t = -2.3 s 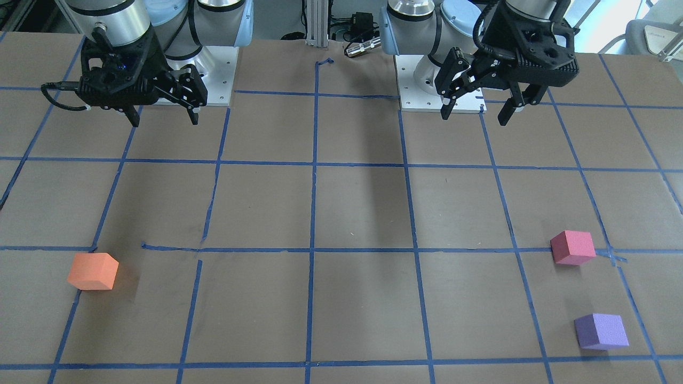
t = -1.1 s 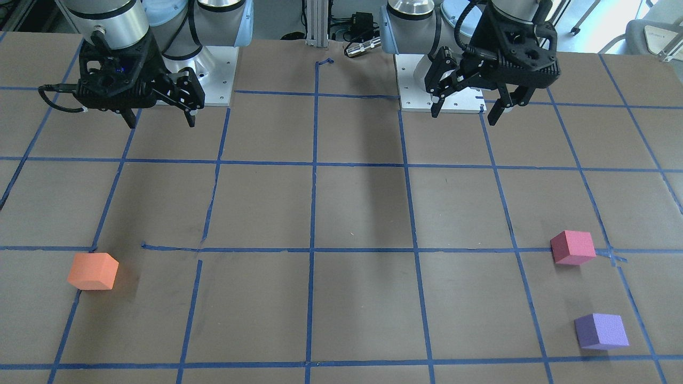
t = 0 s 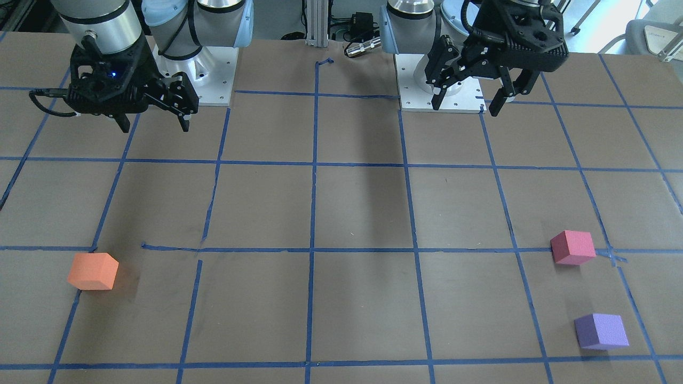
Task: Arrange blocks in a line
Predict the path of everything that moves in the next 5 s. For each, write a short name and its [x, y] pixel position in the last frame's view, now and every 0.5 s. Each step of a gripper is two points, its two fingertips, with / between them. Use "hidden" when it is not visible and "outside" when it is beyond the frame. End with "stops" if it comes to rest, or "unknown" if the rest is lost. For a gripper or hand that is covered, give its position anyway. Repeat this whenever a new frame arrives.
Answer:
orange block: [93, 271] [93, 271] [93, 271] [93, 271] [93, 271] [93, 271] [93, 271] [107, 272] [144, 273] [180, 275] [230, 277]
robot's left gripper: [489, 114]/[436, 108] [488, 113]/[436, 110] [488, 117]/[437, 114] [487, 119]/[436, 116] [491, 118]/[439, 113] [516, 119]/[460, 112] [508, 121]/[454, 113] [487, 120]/[435, 110] [474, 122]/[424, 114] stops
robot's right gripper: [184, 129]/[130, 130] [156, 141]/[101, 139] [114, 176]/[62, 172] [92, 235]/[40, 234] [100, 266]/[52, 268] [106, 276]/[59, 278] [106, 276]/[60, 279] [105, 276]/[71, 279] [102, 272]/[73, 275] [152, 278]/[122, 279] [248, 280]/[220, 279]

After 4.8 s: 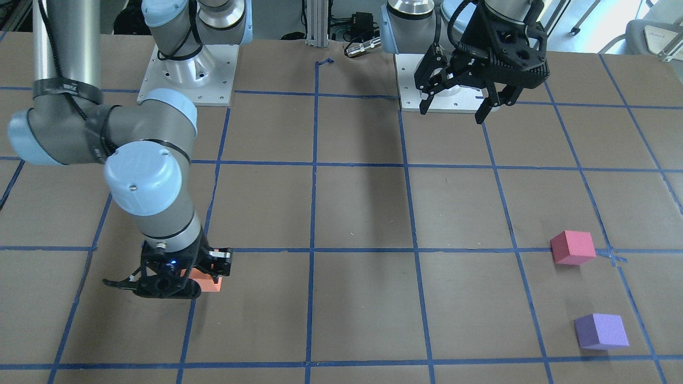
orange block: [203, 276] [277, 278] [328, 277] [336, 275] stops
robot's left gripper: [474, 121]/[424, 112] [480, 119]/[429, 110] [482, 116]/[430, 107] [495, 112]/[442, 106] [523, 107]/[467, 106] [524, 106]/[468, 105] [517, 114]/[461, 110] [503, 153]/[451, 147] [438, 224]/[389, 221] [379, 266]/[335, 264] [352, 279]/[310, 277]
robot's right gripper: [213, 278]/[184, 278] [297, 286]/[270, 285] [343, 286]/[319, 284] [345, 283]/[321, 281] [355, 277]/[315, 273] [338, 254]/[292, 250] [272, 222]/[219, 223] [211, 176]/[157, 178] [203, 162]/[149, 163] [202, 144]/[147, 146] [201, 138]/[146, 139]

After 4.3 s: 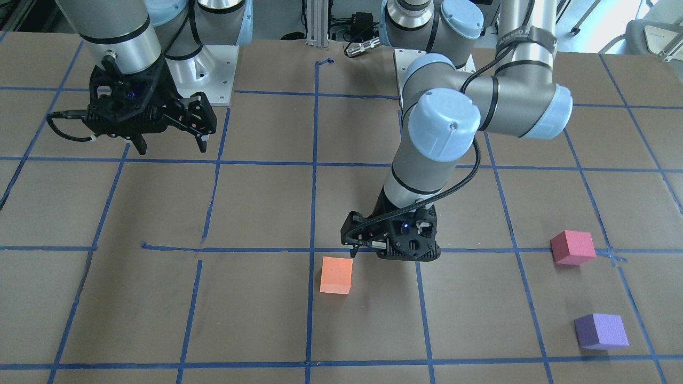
orange block: [336, 275] [336, 275] [336, 275] hidden hidden hidden [392, 212] [392, 213] [392, 215] [395, 214] [402, 212]
robot's left gripper: [402, 252]/[356, 249] [361, 275]/[318, 273] [352, 284]/[311, 282] [356, 292]/[324, 291] [352, 287]/[333, 287] [408, 289]/[408, 289] [421, 266]/[405, 268] [422, 228]/[387, 241] [407, 204]/[375, 220] [402, 207]/[375, 220] [406, 217]/[382, 226]
robot's right gripper: [202, 151]/[148, 152] [201, 140]/[147, 141] [200, 137]/[145, 138] stops

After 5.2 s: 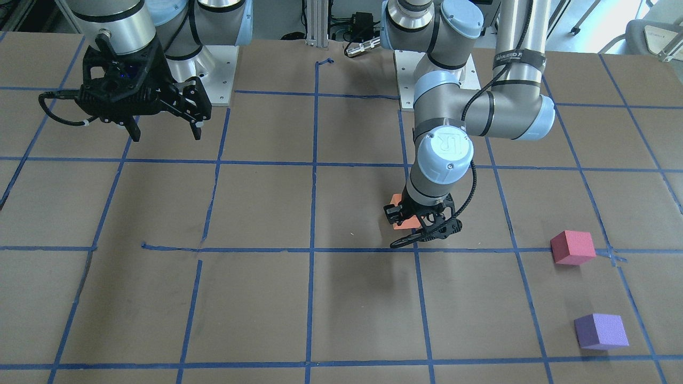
orange block: [406, 211] [512, 223] [591, 250] [609, 288] [601, 285] [592, 283] [584, 281] stops
robot's left gripper: [417, 216]/[398, 222] [509, 211]/[489, 212] [607, 256]/[585, 252] [624, 305]/[604, 304] [604, 295]/[586, 296] [605, 292]/[587, 294] [595, 290]/[578, 291] [595, 289]/[578, 290] [594, 293]/[577, 295] [609, 290]/[573, 294] [618, 240]/[574, 242]
robot's right gripper: [197, 137]/[141, 138] [196, 137]/[140, 138] [196, 137]/[140, 138] [199, 141]/[144, 142] [201, 142]/[146, 143] [199, 142]/[144, 143] [197, 142]/[142, 142] [194, 140]/[137, 140] [194, 141]/[136, 141] [192, 135]/[134, 135] [196, 118]/[140, 119]

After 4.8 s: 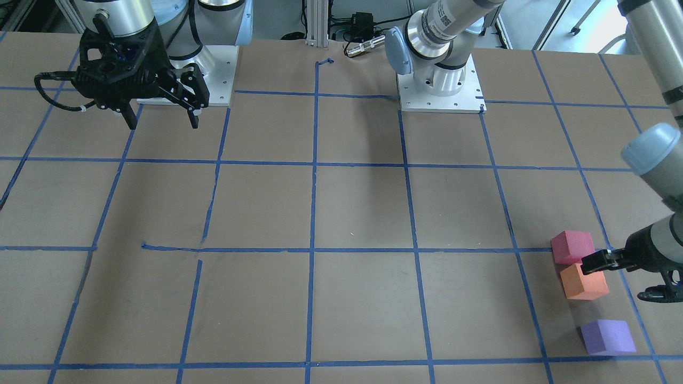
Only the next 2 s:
robot's left gripper: [621, 268]/[581, 271] [547, 195]/[499, 198] [431, 124]/[379, 123] [489, 104]/[435, 104] [514, 111]/[462, 112]
robot's right gripper: [194, 125]/[138, 126] [197, 110]/[142, 111] stops

